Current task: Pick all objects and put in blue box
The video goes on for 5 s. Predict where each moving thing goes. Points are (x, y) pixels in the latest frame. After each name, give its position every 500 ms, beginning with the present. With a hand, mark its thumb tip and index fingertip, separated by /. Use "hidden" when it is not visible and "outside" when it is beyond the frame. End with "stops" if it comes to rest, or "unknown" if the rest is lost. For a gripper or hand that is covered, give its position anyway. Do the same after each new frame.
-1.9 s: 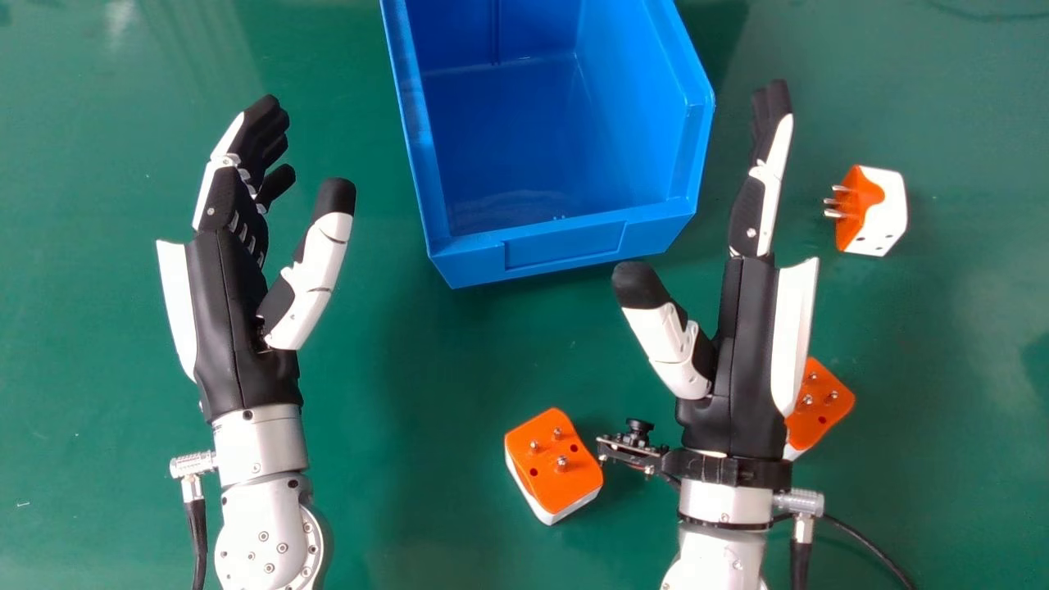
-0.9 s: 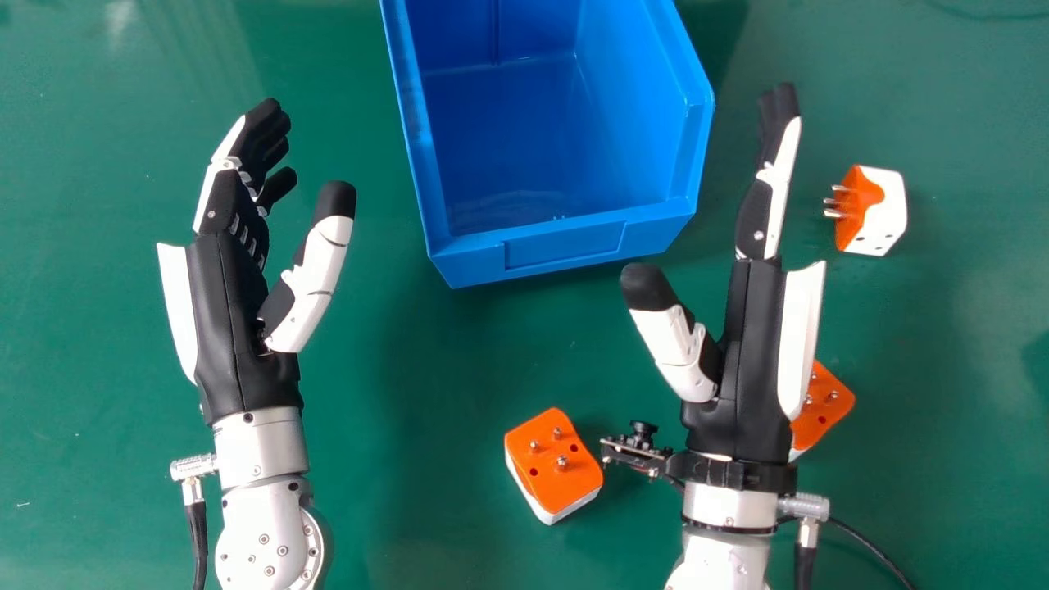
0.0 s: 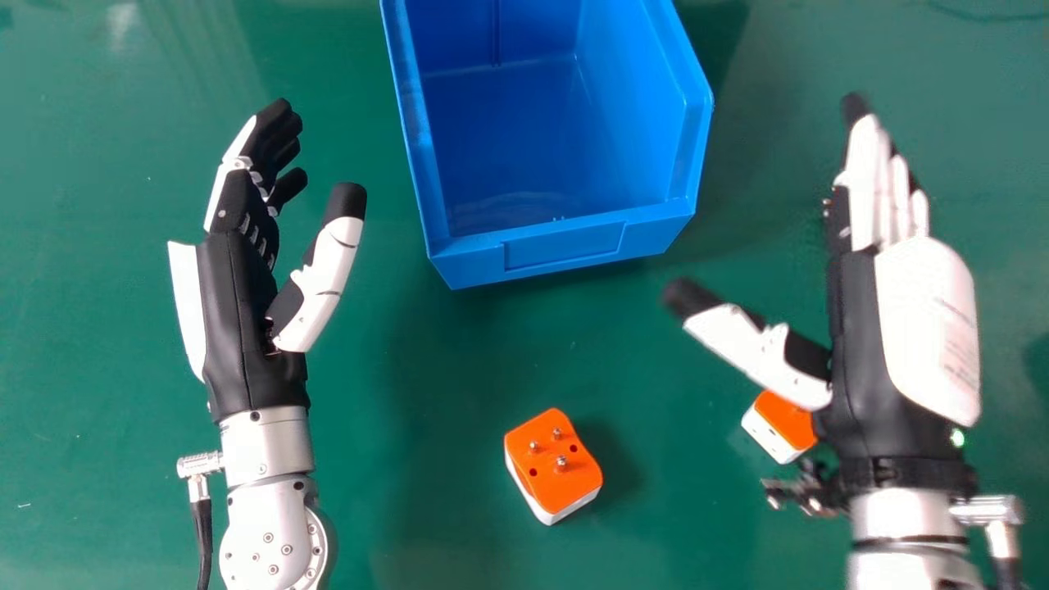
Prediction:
orange and white plug adapter: (800, 410) (800, 410) (800, 410) (800, 410) (800, 410) (800, 410) (799, 402) (797, 393) (795, 384) (782, 387) (737, 373)
right robot hand: (677, 295)/(854, 102) (665, 452)/(774, 264) (687, 468)/(788, 280) (699, 475)/(800, 286) (721, 496)/(799, 308) (751, 499)/(801, 319) (758, 481)/(800, 321) (758, 459)/(798, 324) (759, 437)/(795, 326) (747, 438)/(779, 345) (702, 421)/(743, 329)

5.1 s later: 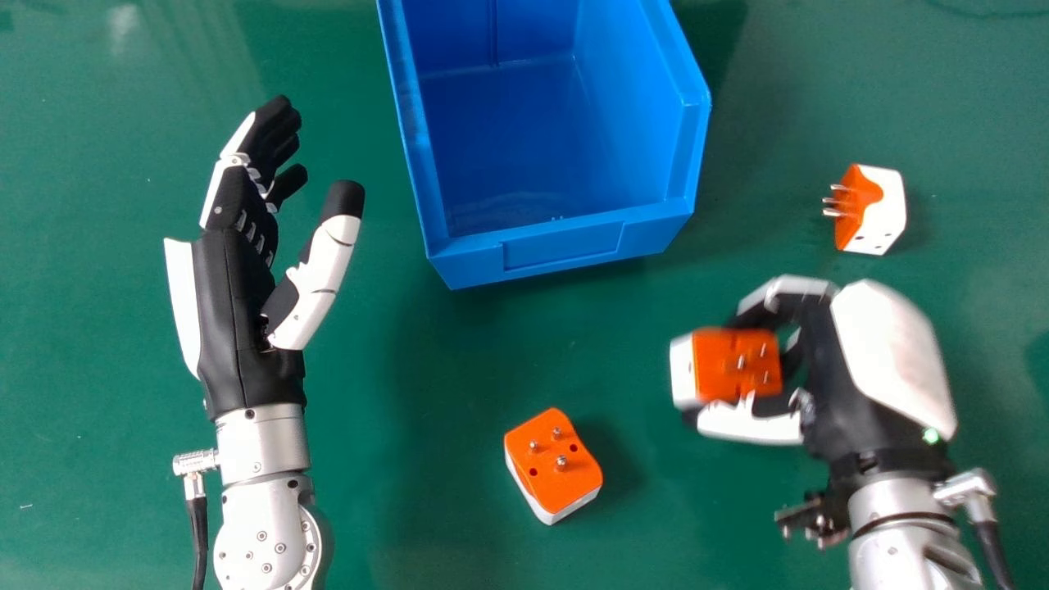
orange and white plug adapter: (726, 369) (678, 290) (629, 212) (570, 121) (520, 39) (514, 30) (538, 69) (553, 114) (566, 160) (569, 169) (569, 169)
left robot hand: (347, 190)/(282, 103) (347, 189)/(281, 103) (346, 187)/(281, 103) (349, 175)/(282, 92) (348, 162)/(280, 79) (347, 156)/(279, 73) (347, 154)/(280, 72) (352, 145)/(285, 62) (358, 133)/(291, 49) (362, 126)/(295, 41) (370, 125)/(303, 41)
right robot hand: (692, 416)/(734, 325) (642, 341)/(691, 238) (592, 266)/(648, 151) (551, 183)/(590, 66) (521, 91)/(537, 19) (528, 77)/(516, 8) (558, 114)/(516, 20) (577, 131)/(526, 40) (593, 143)/(538, 61) (588, 95)/(534, 7) (693, 38)/(738, 0)

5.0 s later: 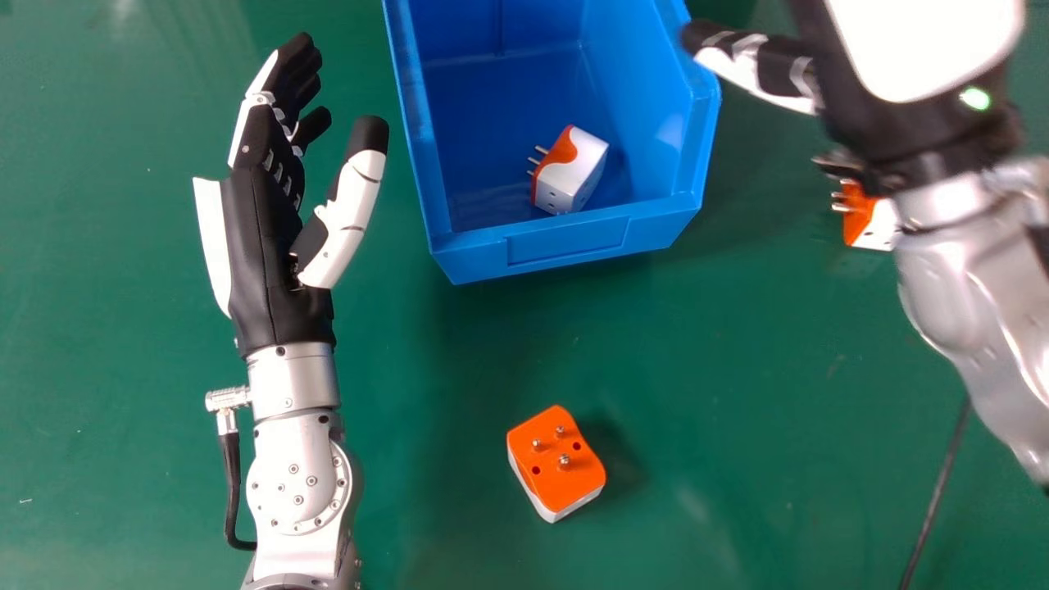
orange and white plug adapter: (877, 205) (877, 205) (878, 205) (883, 205) (883, 205) (883, 205) (883, 205) (883, 209) (882, 215) (874, 243) (875, 210)
left robot hand: (370, 125)/(303, 41) (380, 129)/(313, 46) (368, 132)/(303, 49) (345, 146)/(279, 63) (345, 157)/(285, 72) (343, 161)/(283, 79) (341, 166)/(281, 85) stops
right robot hand: (693, 38)/(738, 0) (916, 111)/(1008, 0) (938, 256)/(985, 23) (909, 316)/(886, 115) (885, 307)/(860, 124) (879, 310)/(848, 128) (873, 313)/(837, 132) (885, 308)/(841, 150) (901, 301)/(849, 173) (883, 292)/(841, 200) (878, 264)/(845, 167)

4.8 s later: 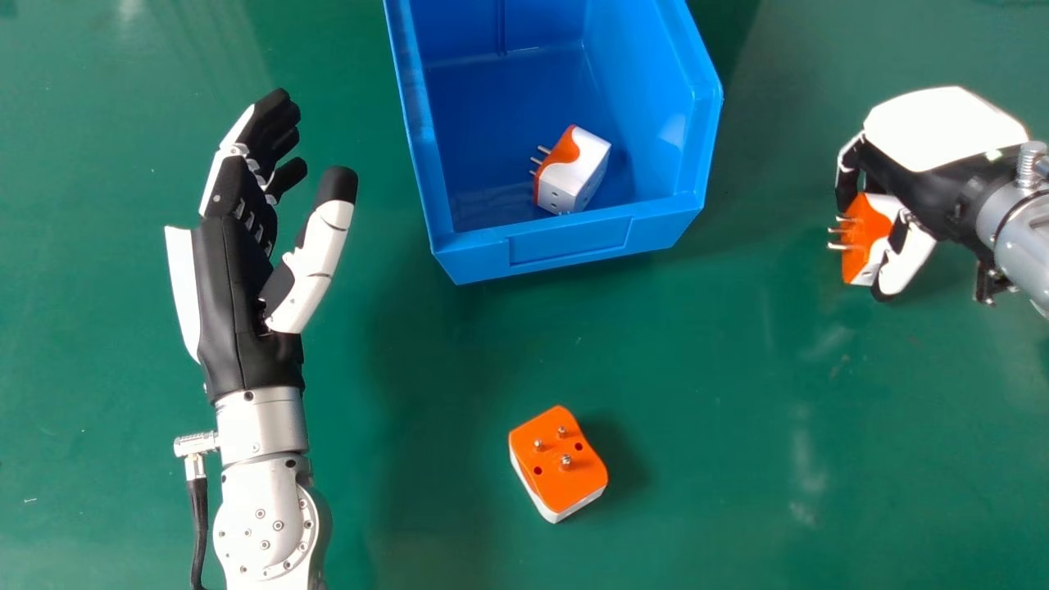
orange and white plug adapter: (875, 239) (874, 167) (881, 92) (882, 19) (696, 0) (572, 37) (561, 74) (576, 92) (590, 111) stops
left robot hand: (339, 175)/(280, 97) (344, 169)/(284, 88) (349, 161)/(288, 79) (353, 152)/(291, 70) (352, 142)/(288, 60) (347, 126)/(280, 42) (345, 119)/(276, 33) (345, 120)/(276, 34) (346, 121)/(277, 34) (343, 134)/(274, 49) (338, 149)/(271, 67)
right robot hand: (882, 290)/(844, 200) (872, 225)/(846, 119) (869, 158)/(859, 44) (858, 87)/(875, 0) (683, 54)/(692, 0) (575, 101)/(549, 4) (575, 139)/(524, 9) (596, 150)/(533, 14) (617, 160)/(542, 19) (602, 154)/(566, 12) (578, 143)/(593, 2)

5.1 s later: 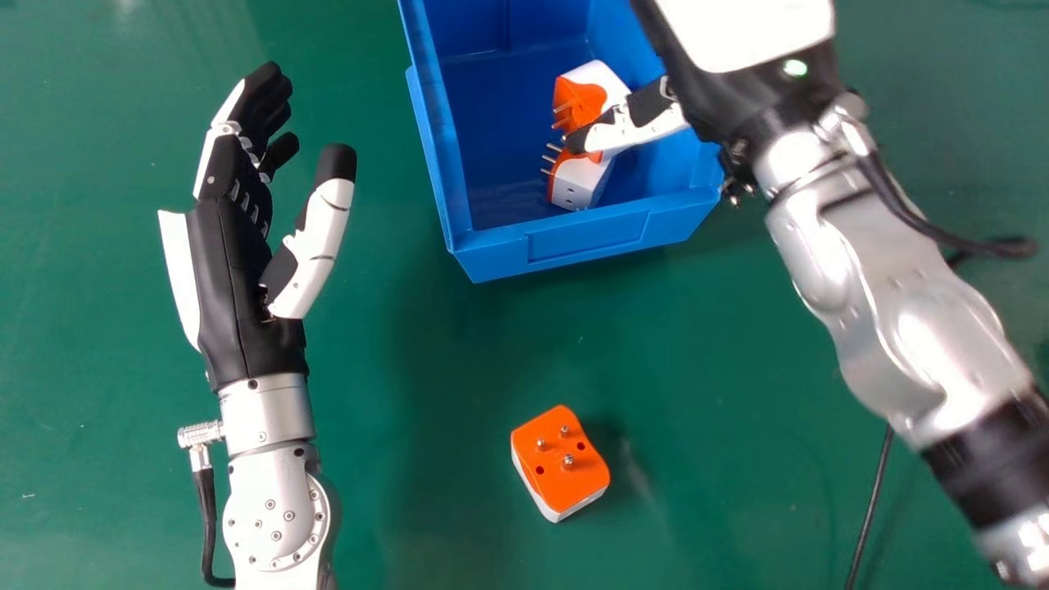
orange and white plug adapter: (554, 465) (554, 465) (554, 465) (554, 465) (554, 465) (554, 465) (552, 476) (546, 485) (540, 487) (539, 498) (535, 499)
left robot hand: (338, 152)/(270, 70) (344, 166)/(279, 79) (339, 174)/(272, 85) (332, 177)/(268, 89) (332, 182)/(267, 97) (334, 186)/(270, 98) (333, 182)/(269, 93) (331, 177)/(265, 88) stops
right robot hand: (574, 141)/(598, 0) (580, 249)/(652, 0) (573, 444)/(592, 161) (542, 561)/(530, 305) (532, 585)/(515, 355) (544, 567)/(533, 388) (557, 554)/(536, 413) (556, 553)/(523, 421) (542, 553)/(504, 417) (528, 567)/(494, 436) (518, 570)/(493, 447)

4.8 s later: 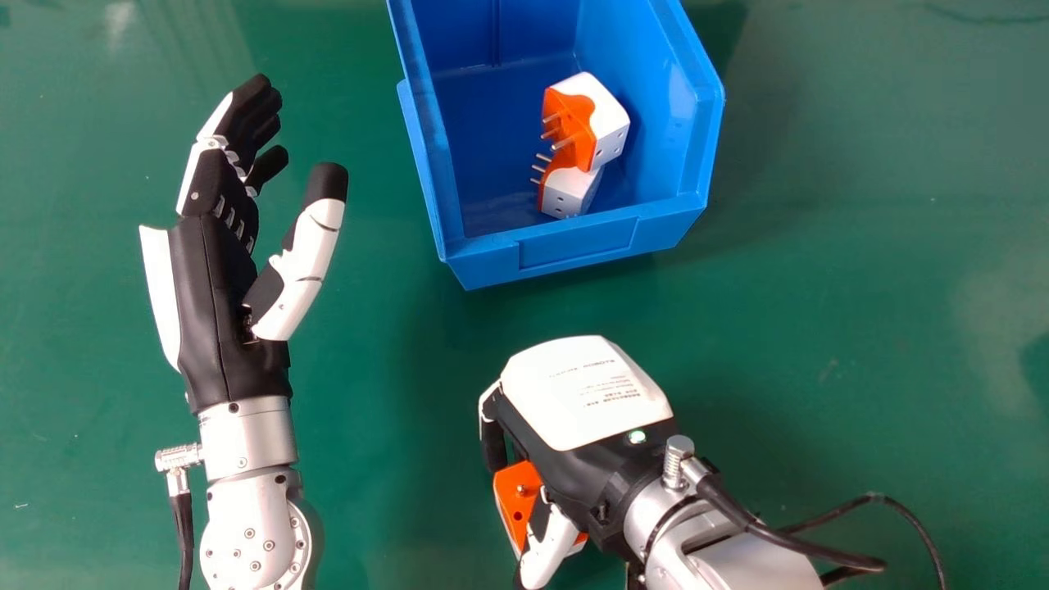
orange and white plug adapter: (539, 510) (529, 482) (520, 454) (510, 426) (542, 378) (574, 330) (595, 269) (590, 170) (575, 99) (563, 108) (551, 118)
left robot hand: (329, 170)/(261, 82) (330, 170)/(262, 82) (331, 170)/(263, 82) (331, 170)/(264, 82) (333, 167)/(266, 78) (335, 163)/(268, 74) (336, 162)/(270, 75) (335, 163)/(270, 78) (334, 159)/(267, 75) (333, 154)/(265, 69) (331, 149)/(264, 63)
right robot hand: (523, 582)/(495, 459) (510, 553)/(490, 428) (498, 525)/(485, 398) (485, 497)/(480, 367) (511, 448)/(520, 316) (537, 400)/(560, 265) (554, 339)/(586, 200) (548, 244)/(581, 97) (537, 175)/(560, 26) (534, 180)/(542, 45) (532, 184)/(525, 65)

